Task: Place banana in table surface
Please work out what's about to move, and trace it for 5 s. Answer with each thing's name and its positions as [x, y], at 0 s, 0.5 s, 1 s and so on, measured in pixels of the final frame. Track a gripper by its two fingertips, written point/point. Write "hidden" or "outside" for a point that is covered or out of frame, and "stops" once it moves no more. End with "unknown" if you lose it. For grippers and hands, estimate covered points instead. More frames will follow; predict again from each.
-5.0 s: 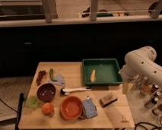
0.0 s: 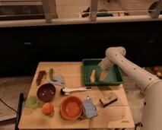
yellow banana: [93, 76] [93, 76] [93, 76] [93, 76] [93, 76] [91, 77] [91, 77] [91, 76] [91, 74] [91, 72] [91, 71]
robot's right gripper: [100, 81]/[98, 67] [100, 81]/[99, 68] [100, 81]/[99, 68] [98, 81]/[94, 69] [97, 82]/[92, 71] [95, 82]/[93, 76] [95, 79]/[94, 78] [97, 78]/[97, 77] [98, 74]/[98, 73] [98, 70]/[97, 70] [96, 71]/[96, 70]

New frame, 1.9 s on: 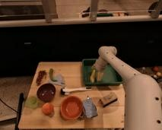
yellow banana: [93, 76] [91, 77] [91, 78] [91, 76] [91, 74] [91, 73] [91, 71] [90, 71] [88, 72] [87, 72] [85, 73]
robot's right gripper: [97, 82]/[92, 70] [96, 83]/[92, 75] [95, 80]/[94, 78] [96, 79]/[96, 78] [98, 74]/[98, 74] [98, 70]/[98, 70] [96, 71]/[96, 70] [95, 71]/[94, 70] [92, 71]/[92, 70] [91, 72]/[90, 71] [89, 72]/[89, 72]

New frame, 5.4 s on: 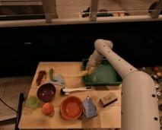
yellow banana: [84, 73] [82, 74] [81, 75] [78, 72] [75, 71] [72, 71] [71, 73] [70, 74] [70, 75] [72, 78] [73, 79]
robot's right gripper: [88, 73]/[87, 72] [86, 74]/[86, 73] [85, 75]/[85, 74] [83, 72]/[82, 71] [79, 70]/[78, 69] [76, 70]/[75, 69] [75, 72]/[75, 71] [77, 77]/[72, 71] [78, 78]/[70, 68] [78, 78]/[69, 67] [77, 77]/[69, 67]

